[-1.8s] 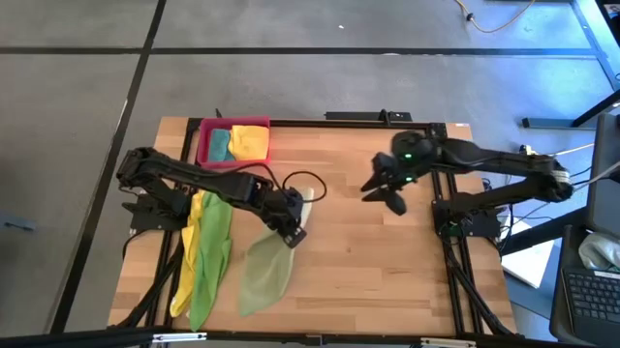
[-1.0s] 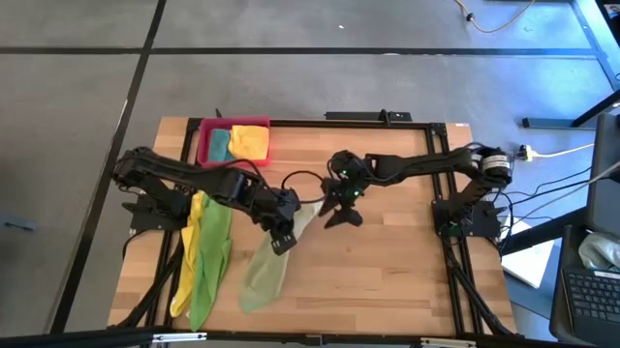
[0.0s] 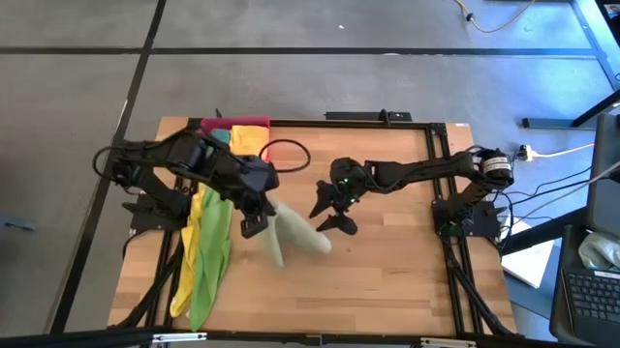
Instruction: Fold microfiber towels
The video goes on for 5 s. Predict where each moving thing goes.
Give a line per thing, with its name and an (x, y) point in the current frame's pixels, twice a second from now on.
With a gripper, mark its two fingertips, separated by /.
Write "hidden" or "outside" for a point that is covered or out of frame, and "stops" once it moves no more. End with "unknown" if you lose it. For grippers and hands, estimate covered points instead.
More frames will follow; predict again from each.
pale green microfiber towel: (292, 231) (282, 217) (273, 204) (268, 195) (268, 195) (268, 194) (265, 195) (267, 200) (294, 238) (297, 222) (317, 216)
robot's left gripper: (274, 213)/(274, 213) (276, 194)/(276, 194) (263, 179)/(263, 179) (255, 185)/(255, 185) (257, 180)/(257, 180) (254, 171)/(254, 171) (255, 163)/(255, 163) (244, 161)/(244, 161) (248, 173)/(248, 173) (282, 192)/(282, 196) (302, 180)/(301, 188)
robot's right gripper: (316, 231)/(310, 218) (298, 218)/(292, 210) (305, 220)/(298, 216) (293, 189)/(288, 181) (279, 187)/(274, 176) (280, 198)/(276, 191) (273, 210)/(272, 205) (288, 227)/(288, 227) (303, 223)/(303, 222) (309, 210)/(309, 210) (325, 203)/(325, 203)

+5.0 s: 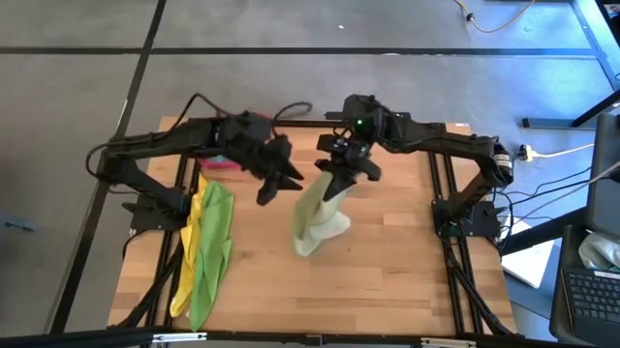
pale green microfiber towel: (317, 216) (335, 222) (335, 202) (331, 179) (329, 171) (329, 165) (326, 162) (326, 164) (330, 169) (337, 175) (331, 171)
robot's left gripper: (302, 180)/(301, 188) (323, 169)/(318, 173) (321, 182)/(315, 186) (319, 169)/(319, 181) (311, 163)/(314, 176) (312, 151)/(318, 162) (304, 144)/(310, 154) (297, 139)/(304, 148) (299, 138)/(306, 147) (320, 145)/(325, 156) (321, 145)/(326, 156)
robot's right gripper: (325, 203)/(325, 203) (340, 205)/(340, 205) (333, 179)/(333, 179) (332, 148)/(332, 148) (328, 138)/(328, 138) (328, 137)/(328, 136) (327, 137)/(328, 137) (329, 142)/(329, 142) (333, 144)/(333, 144) stops

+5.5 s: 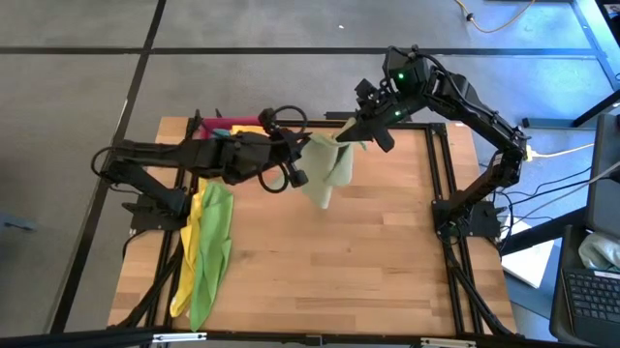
pale green microfiber towel: (323, 165) (320, 159) (301, 148) (292, 148) (288, 152) (290, 156) (292, 160) (292, 160) (292, 159) (290, 152) (290, 150)
robot's left gripper: (312, 134)/(313, 134) (310, 131)/(310, 131) (288, 118)/(288, 118) (284, 109)/(284, 109) (287, 106)/(287, 106) (292, 114)/(292, 114) (292, 122)/(292, 122) (289, 112)/(289, 112) stops
robot's right gripper: (337, 141)/(337, 140) (337, 141)/(335, 135) (328, 126)/(327, 108) (339, 143)/(340, 126) (300, 148)/(302, 126) (285, 130)/(296, 114) (311, 129)/(321, 112) (292, 145)/(302, 129) (275, 144)/(285, 128) (294, 134)/(304, 117) (301, 116)/(311, 100)

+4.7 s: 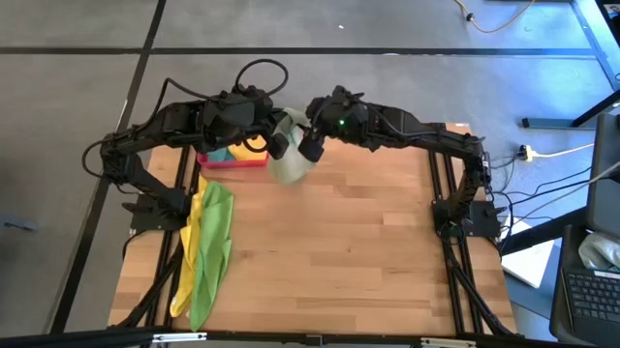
pale green microfiber towel: (291, 150) (290, 151) (288, 142) (285, 133) (281, 124) (276, 118) (271, 117) (268, 116) (268, 117) (268, 112) (270, 109)
robot's left gripper: (287, 112)/(287, 112) (286, 109)/(286, 109) (282, 105)/(282, 105) (277, 95)/(277, 95) (273, 82)/(273, 82) (261, 66)/(261, 66) (256, 64)/(256, 64) (259, 70)/(259, 70) (258, 69)/(258, 69) (257, 59)/(257, 59) (258, 56)/(258, 56)
robot's right gripper: (298, 124)/(308, 108) (302, 112)/(312, 96) (317, 128)/(322, 110) (303, 155)/(305, 140) (288, 126)/(292, 111) (284, 129)/(287, 114) (278, 117)/(283, 102) (268, 128)/(274, 112) (274, 114)/(281, 99) (265, 126)/(271, 112) (267, 107)/(276, 93)

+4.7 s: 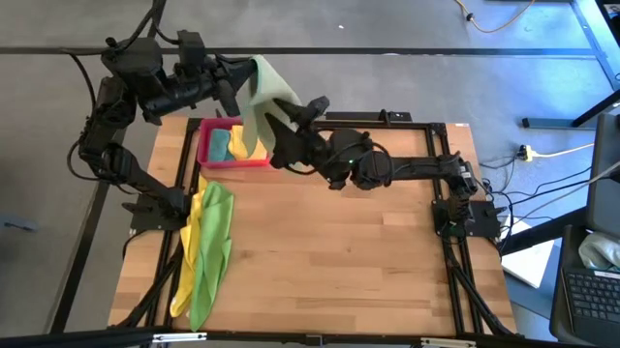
pale green microfiber towel: (268, 109) (271, 108) (273, 107) (275, 106) (278, 111) (281, 115) (284, 119) (270, 116) (270, 118) (261, 120) (268, 127)
robot's left gripper: (259, 59)/(259, 59) (257, 55)/(257, 55) (264, 55)/(264, 55) (270, 54)/(270, 54) (273, 59)/(273, 59) (273, 66)/(273, 66) (268, 65)/(268, 65) (255, 62)/(255, 62) (253, 63)/(253, 63) (246, 68)/(246, 68) (257, 73)/(257, 73)
robot's right gripper: (266, 113)/(274, 99) (268, 104)/(279, 90) (264, 120)/(275, 105) (250, 133)/(261, 117) (261, 109)/(274, 96) (273, 107)/(287, 94) (288, 102)/(304, 89) (291, 107)/(307, 95) (291, 109)/(306, 96) (289, 109)/(304, 97) (283, 106)/(299, 93)

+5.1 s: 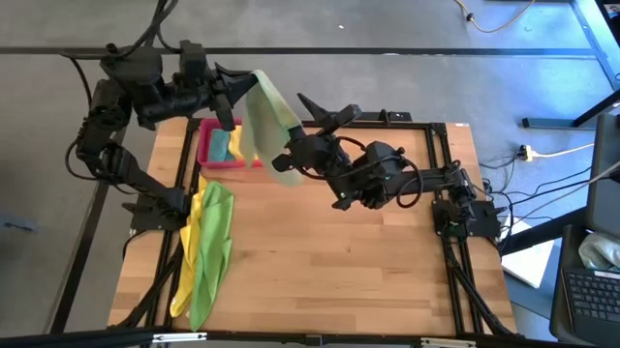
pale green microfiber towel: (269, 129) (278, 134) (286, 140) (293, 145) (297, 151) (315, 144) (324, 133) (336, 126) (331, 126) (329, 130) (327, 136)
robot's left gripper: (259, 75)/(259, 75) (258, 74)/(258, 74) (261, 94)/(261, 94) (284, 119)/(284, 119) (292, 127)/(292, 127) (293, 133)/(293, 133) (289, 150)/(289, 150) (281, 150)/(281, 150) (295, 149)/(295, 160) (295, 145)/(297, 160) (301, 159)/(301, 160)
robot's right gripper: (284, 105)/(298, 93) (292, 99)/(293, 98) (298, 92)/(298, 92) (299, 93)/(299, 93) (307, 89)/(307, 88) (316, 85)/(316, 85) (344, 62)/(345, 62) (348, 63)/(349, 63) (347, 64)/(347, 64) (347, 64)/(347, 64) (357, 62)/(357, 61)

